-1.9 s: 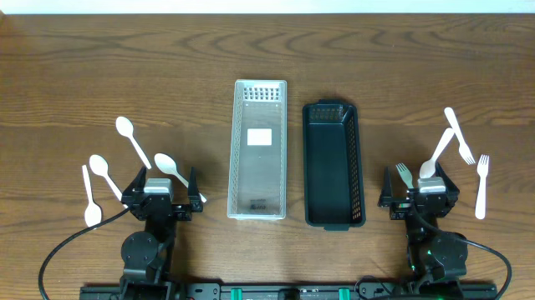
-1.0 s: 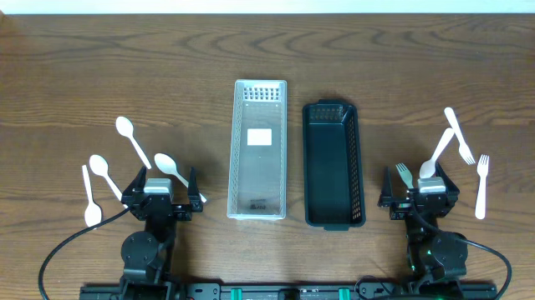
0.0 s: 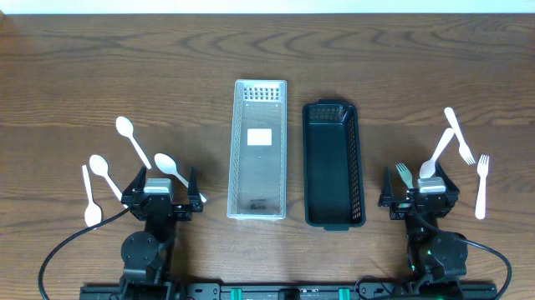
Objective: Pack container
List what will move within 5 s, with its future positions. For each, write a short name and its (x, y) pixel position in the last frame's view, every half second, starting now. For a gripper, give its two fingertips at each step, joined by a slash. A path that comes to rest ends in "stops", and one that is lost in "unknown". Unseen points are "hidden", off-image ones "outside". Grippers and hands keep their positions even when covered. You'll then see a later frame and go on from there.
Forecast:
black plastic basket: (334, 164) (334, 164) (334, 164) (334, 164) (334, 164) (334, 164) (329, 164) (323, 164) (317, 164) stops
left gripper: (143, 167)/(193, 167) (143, 167)/(193, 167) (143, 170)/(192, 169) (141, 180)/(187, 177) (148, 171)/(188, 169) (154, 169)/(191, 167) (156, 170)/(193, 167) (157, 170)/(194, 168) (159, 171)/(195, 169) (157, 168)/(196, 166) (154, 164)/(196, 162)
right gripper: (387, 167)/(437, 163) (387, 167)/(437, 163) (386, 166)/(436, 164) (392, 165)/(436, 169) (388, 151)/(428, 154) (373, 154)/(412, 156) (364, 154)/(402, 156) (356, 153)/(395, 155) (349, 152)/(388, 154) (364, 141)/(405, 143) (385, 129)/(428, 130)

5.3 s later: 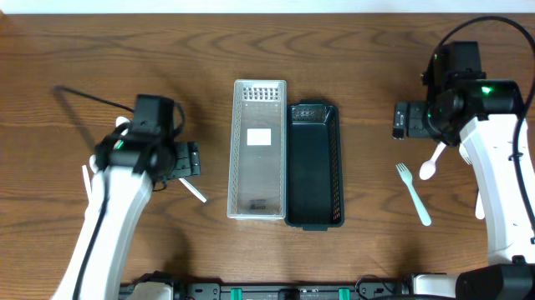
mint green plastic fork: (414, 194) (414, 194) (414, 194) (414, 194) (413, 195) (412, 196) (410, 196) (406, 196) (398, 187) (356, 173) (313, 159)
right gripper: (398, 121)/(441, 122) (387, 150)/(431, 149) (376, 168)/(425, 165) (381, 167)/(423, 165) (383, 168)/(420, 167) (388, 171)/(412, 169) (393, 172)/(404, 170) (395, 170)/(405, 169) (390, 162)/(400, 161) (348, 149)/(358, 148) (306, 135)/(316, 134)

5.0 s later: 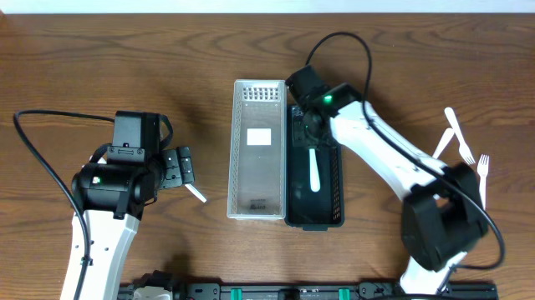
right gripper: (306, 135)/(316, 134) (316, 119)/(337, 120) (383, 114)/(422, 133) (412, 139)/(458, 168) (406, 150)/(452, 178) (406, 152)/(450, 177) (413, 156)/(442, 172) (422, 160)/(433, 167) (411, 160)/(422, 167) (356, 156)/(367, 160) (301, 152)/(313, 152)

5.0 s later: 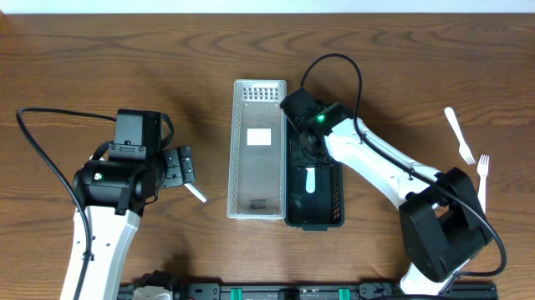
white plastic fork: (460, 136) (460, 136) (460, 136) (460, 136) (458, 136) (452, 137) (449, 136) (421, 139) (378, 145) (334, 150) (317, 152)
right gripper: (301, 152)/(313, 152) (367, 132)/(394, 135) (434, 112)/(475, 118) (444, 127)/(482, 131) (439, 130)/(473, 131) (442, 132)/(459, 132) (443, 132)/(454, 132) (417, 135)/(426, 135) (373, 141)/(383, 141) (329, 148)/(340, 148) (345, 152)/(361, 157)

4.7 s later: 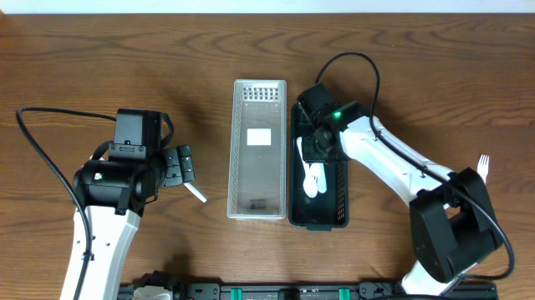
white plastic fork: (481, 187) (481, 187) (481, 187) (481, 187) (481, 187) (478, 185) (474, 181) (423, 118) (370, 139) (331, 155) (332, 155)
left gripper: (148, 168)/(191, 163) (148, 168)/(191, 163) (148, 168)/(191, 163) (148, 168)/(191, 163) (148, 167)/(191, 163) (148, 167)/(191, 163) (148, 167)/(191, 163) (148, 167)/(191, 163) (148, 167)/(191, 163) (148, 167)/(191, 163) (146, 162)/(187, 147)
right gripper: (312, 150)/(323, 150) (368, 154)/(387, 162) (423, 157)/(450, 174) (467, 160)/(501, 183) (474, 164)/(493, 176) (477, 165)/(487, 170) (476, 164)/(486, 169) (421, 108)/(431, 112) (365, 123)/(375, 125) (318, 134)/(336, 134) (379, 104)/(418, 106)

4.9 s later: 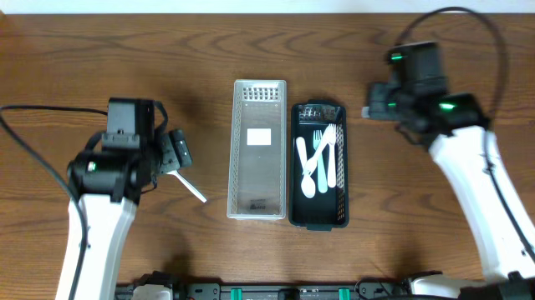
white plastic spoon with thin handle: (179, 176) (179, 176) (179, 176) (179, 176) (182, 176) (195, 156) (239, 149) (266, 161) (273, 167) stops
left gripper: (145, 161)/(186, 148) (148, 169)/(192, 143) (157, 181)/(201, 157) (163, 178)/(193, 162) (170, 176)/(187, 166) (185, 152)/(196, 147) (234, 143)/(243, 142) (243, 146)/(263, 148) (170, 122)/(203, 116) (114, 129)/(153, 108) (114, 145)/(155, 120)
right gripper: (370, 102)/(410, 103) (413, 112)/(451, 118) (412, 112)/(451, 118) (412, 112)/(451, 118) (412, 112)/(451, 118) (412, 112)/(451, 118) (411, 112)/(451, 118) (411, 113)/(451, 118) (410, 117)/(450, 122) stops

